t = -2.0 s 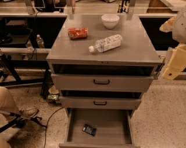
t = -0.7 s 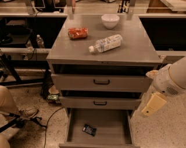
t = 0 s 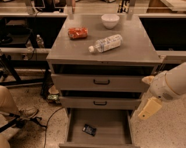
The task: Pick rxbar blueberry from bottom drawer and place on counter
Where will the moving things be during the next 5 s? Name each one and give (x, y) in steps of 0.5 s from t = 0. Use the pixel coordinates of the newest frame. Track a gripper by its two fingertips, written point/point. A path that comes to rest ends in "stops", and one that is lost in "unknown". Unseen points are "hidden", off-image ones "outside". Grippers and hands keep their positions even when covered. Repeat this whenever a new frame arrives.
robot gripper: (139, 119)/(142, 80) (122, 130)/(127, 95) (115, 134)/(122, 101) (112, 135)/(120, 104) (107, 137)/(115, 109) (103, 138)/(111, 112) (102, 137)/(110, 112) (100, 137)/(108, 113) (99, 138)/(107, 114) (97, 139)/(105, 116) (97, 139)/(105, 116)

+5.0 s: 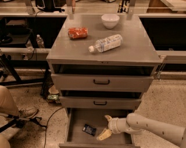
robot gripper: (97, 139)/(105, 116) (95, 137)/(103, 115) (93, 134)/(101, 113) (91, 133)/(99, 112) (88, 135)/(97, 113) (86, 136)/(94, 115) (85, 137)/(93, 116) (85, 137)/(93, 117) (85, 138)/(93, 118) stops

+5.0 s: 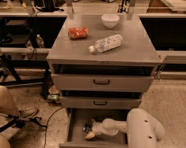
dark blue RXBAR snack bar: (90, 130) (90, 130) (90, 128) (90, 126) (91, 124) (92, 123) (91, 125) (92, 125) (94, 124) (96, 122) (99, 119)
robot gripper: (85, 138)/(92, 120) (85, 135)/(92, 120) (86, 131)/(90, 122) (87, 129)/(90, 120) (87, 127)/(90, 119) (88, 126)/(90, 118) (87, 127)/(89, 119) (88, 128)/(89, 120) (90, 127)/(91, 119) (92, 125)/(93, 116) (94, 122)/(96, 113)

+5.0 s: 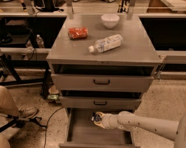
dark blue RXBAR snack bar: (99, 119) (100, 118) (105, 116) (111, 114) (115, 112) (118, 111) (121, 110) (128, 104) (134, 99) (139, 95) (141, 92)
robot gripper: (94, 122)/(96, 113) (95, 122)/(98, 113) (101, 120)/(104, 111) (107, 117)/(111, 108) (110, 115)/(114, 106) (113, 113)/(118, 104) (117, 112)/(121, 103) (122, 107)/(127, 97) (128, 102)/(133, 92) (132, 97)/(138, 87) (134, 94)/(140, 84)

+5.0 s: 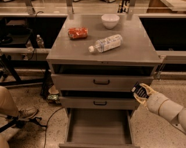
dark blue RXBAR snack bar: (141, 92) (148, 80) (150, 77) (150, 70) (150, 58) (144, 48) (139, 44) (136, 44) (134, 47) (133, 51) (133, 51)
robot gripper: (134, 94)/(140, 84) (140, 83)/(147, 72) (142, 79)/(149, 68) (142, 72)/(149, 62) (143, 61)/(150, 49) (137, 50)/(145, 40) (132, 45)/(140, 35) (129, 44)/(137, 35) (127, 46)/(135, 39) (125, 52)/(143, 33) (132, 50)/(156, 28)

